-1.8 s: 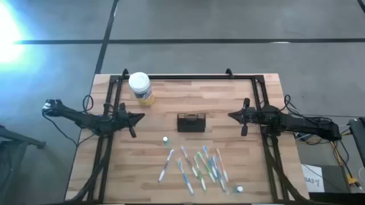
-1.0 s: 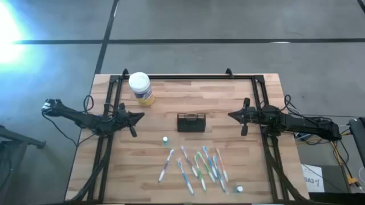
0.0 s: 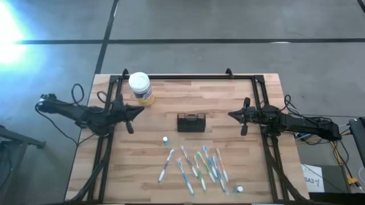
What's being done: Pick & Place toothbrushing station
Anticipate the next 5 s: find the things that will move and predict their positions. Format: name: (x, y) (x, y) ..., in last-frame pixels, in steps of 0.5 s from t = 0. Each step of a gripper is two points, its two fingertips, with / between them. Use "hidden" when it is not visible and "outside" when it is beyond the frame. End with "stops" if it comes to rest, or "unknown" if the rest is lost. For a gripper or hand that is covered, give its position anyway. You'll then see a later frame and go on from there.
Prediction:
robot's left gripper: (147, 110)/(147, 110) (161, 115)/(162, 116) (166, 127)/(169, 134) (161, 124)/(167, 132) (161, 129)/(167, 137) (162, 132)/(167, 140) (162, 132)/(167, 139) (163, 134)/(169, 141) stops

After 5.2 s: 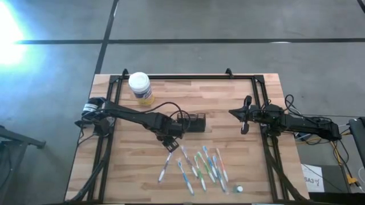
small teal bottle with white cap: hidden hidden (171, 132) (167, 119) (161, 120) (160, 124) (162, 119) (172, 115) (186, 117) (194, 120) hidden
robot's left gripper: (166, 137)/(168, 141) (168, 136)/(170, 139) (168, 128)/(168, 131) (159, 116)/(159, 120) (153, 117)/(153, 121) (154, 122)/(153, 126) (154, 118)/(154, 122) (163, 109)/(163, 113) (180, 110)/(179, 115) (189, 115)/(187, 119) (189, 116)/(187, 120)

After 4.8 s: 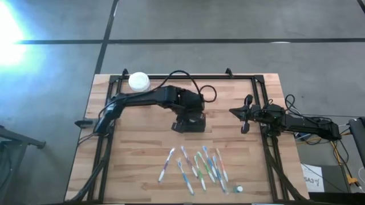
robot's left gripper: (189, 115)/(187, 118) (190, 118)/(188, 121) (190, 120)/(188, 123) (190, 121)/(188, 124) (189, 121)/(188, 124) (190, 119)/(188, 123) (190, 118)/(188, 123) (190, 116)/(187, 122) (185, 111)/(183, 115) (160, 107)/(160, 107) (156, 112)/(156, 112)

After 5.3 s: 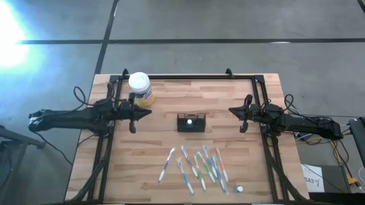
robot's left gripper: (150, 111)/(150, 111) (148, 116)/(148, 116) stops
robot's right gripper: (228, 109)/(228, 109) (228, 109)/(228, 109) (229, 110)/(229, 110) (232, 122)/(232, 122) (237, 142)/(237, 142) (239, 161)/(238, 159) (241, 175)/(237, 169) (247, 195)/(241, 186) (247, 195)/(240, 188) (244, 195)/(237, 189) (244, 192)/(237, 186)

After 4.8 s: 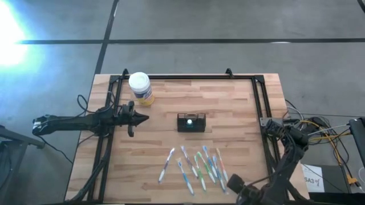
small teal bottle with white cap: hidden hidden hidden hidden (232, 182) (219, 150) (209, 126) hidden hidden hidden hidden
robot's right gripper: (244, 193)/(237, 188) (243, 193)/(236, 187) (243, 191)/(236, 186) (241, 190)/(238, 188) (240, 189)/(238, 186) (227, 154)/(226, 149) (214, 124)/(215, 121) (202, 120)/(201, 116) (192, 120)/(191, 117) (196, 121)/(194, 118) (199, 121)/(197, 118)

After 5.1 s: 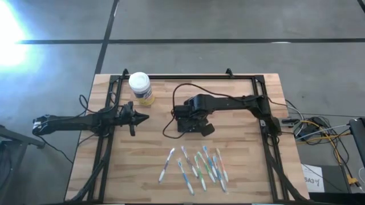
robot's left gripper: (149, 117)/(149, 118) (149, 117)/(149, 118) (149, 117)/(149, 118) (149, 117)/(149, 117) (149, 117)/(149, 117) (149, 120)/(149, 120) (154, 128)/(154, 128) (164, 131)/(164, 131) (175, 133)/(175, 133) (178, 129)/(178, 129) (179, 127)/(179, 127)
robot's right gripper: (199, 122)/(197, 119) (197, 123)/(195, 120) (197, 124)/(195, 121) (197, 124)/(194, 119) (196, 120)/(193, 114) (203, 116)/(202, 111) (217, 122)/(217, 122) (218, 124)/(218, 124) (215, 123)/(215, 122) (210, 124)/(210, 124) (207, 127)/(207, 127)

